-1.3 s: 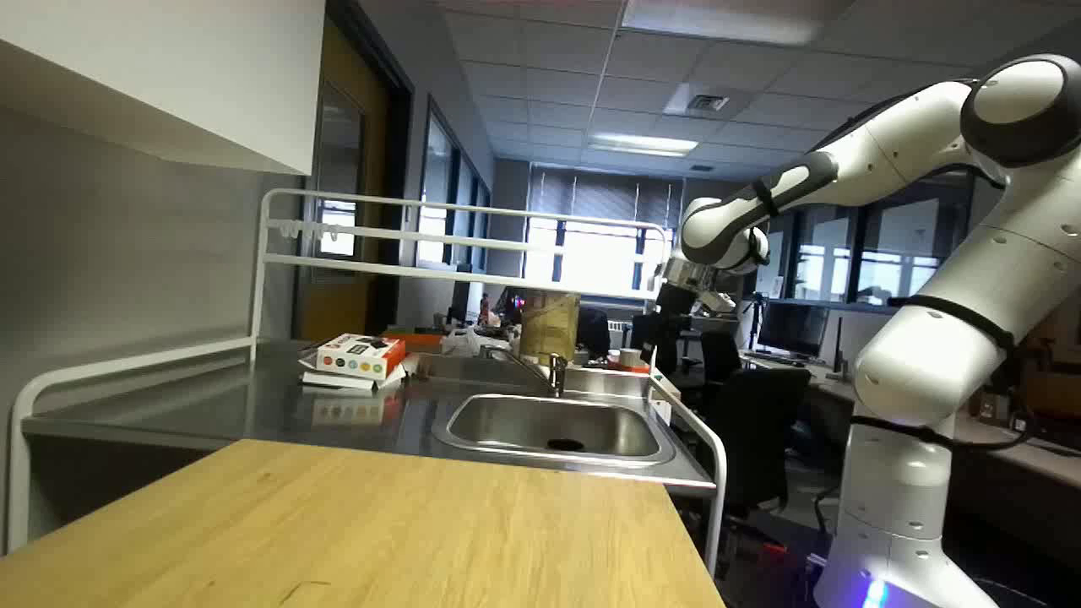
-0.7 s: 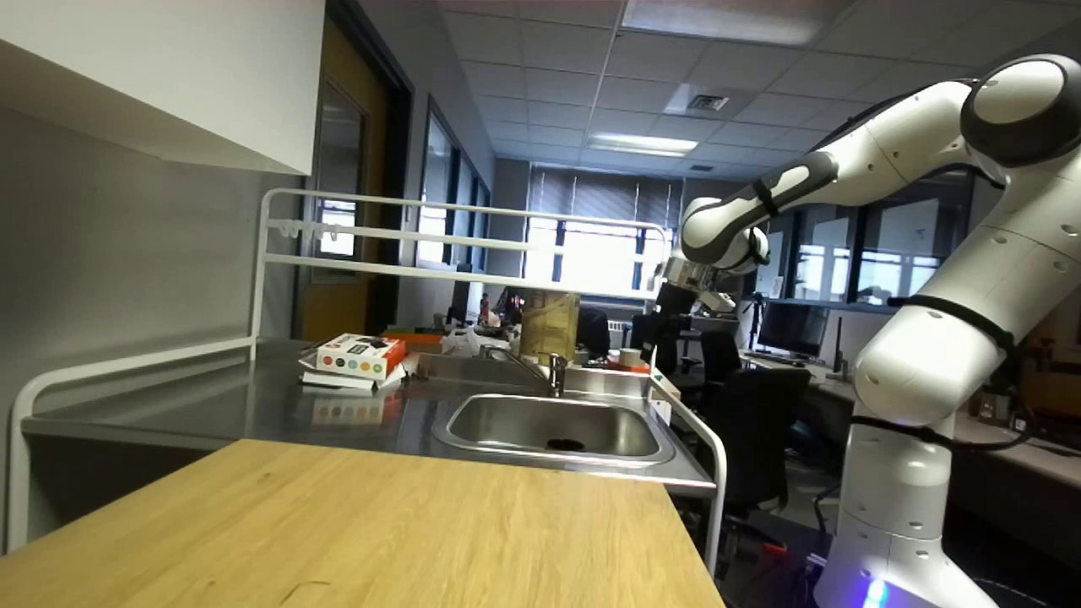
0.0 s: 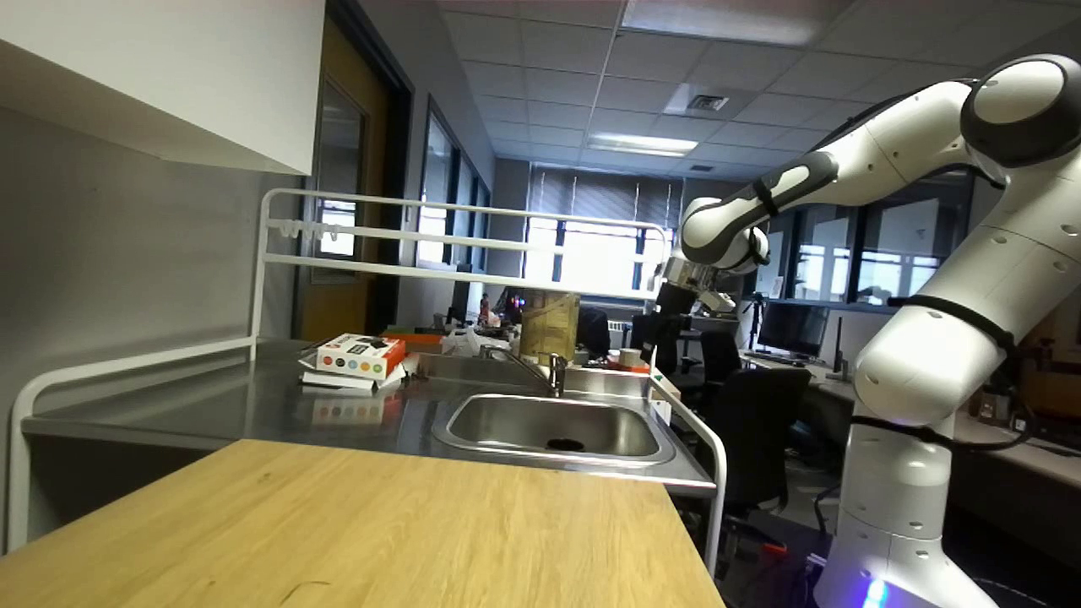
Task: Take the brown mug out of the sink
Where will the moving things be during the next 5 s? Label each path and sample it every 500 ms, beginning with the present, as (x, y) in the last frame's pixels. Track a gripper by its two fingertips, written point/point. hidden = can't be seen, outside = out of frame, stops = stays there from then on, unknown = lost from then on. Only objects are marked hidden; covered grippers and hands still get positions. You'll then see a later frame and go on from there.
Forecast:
gripper: (661, 357)/(646, 360) (656, 364)/(641, 368) (629, 373)/(612, 378) (602, 395)/(583, 400) (586, 420)/(569, 427) (599, 446)/(585, 457) (609, 459)/(604, 464) (608, 461)/(607, 462) (600, 439)/(598, 440) (591, 413)/(588, 414) (586, 411)/(576, 415)

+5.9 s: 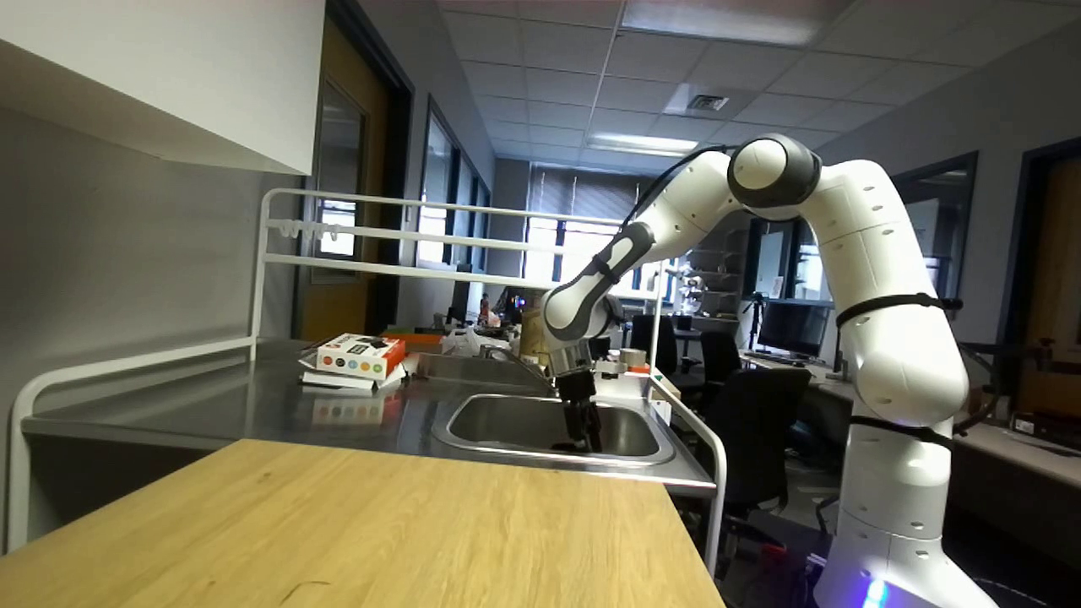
brown mug: (568, 468) (568, 466) (567, 463) (567, 459) (567, 445) (554, 424) (526, 414) (492, 409) (461, 398) (428, 393) (418, 390)
gripper: (598, 450)/(587, 457) (603, 461)/(598, 465) (602, 461)/(600, 463) (597, 451)/(595, 453) (586, 420)/(584, 422) (577, 395)/(575, 396) (545, 382)/(544, 384) (515, 375)/(513, 377) (486, 357)/(485, 359) (449, 359)/(447, 361) (442, 355)/(439, 356)

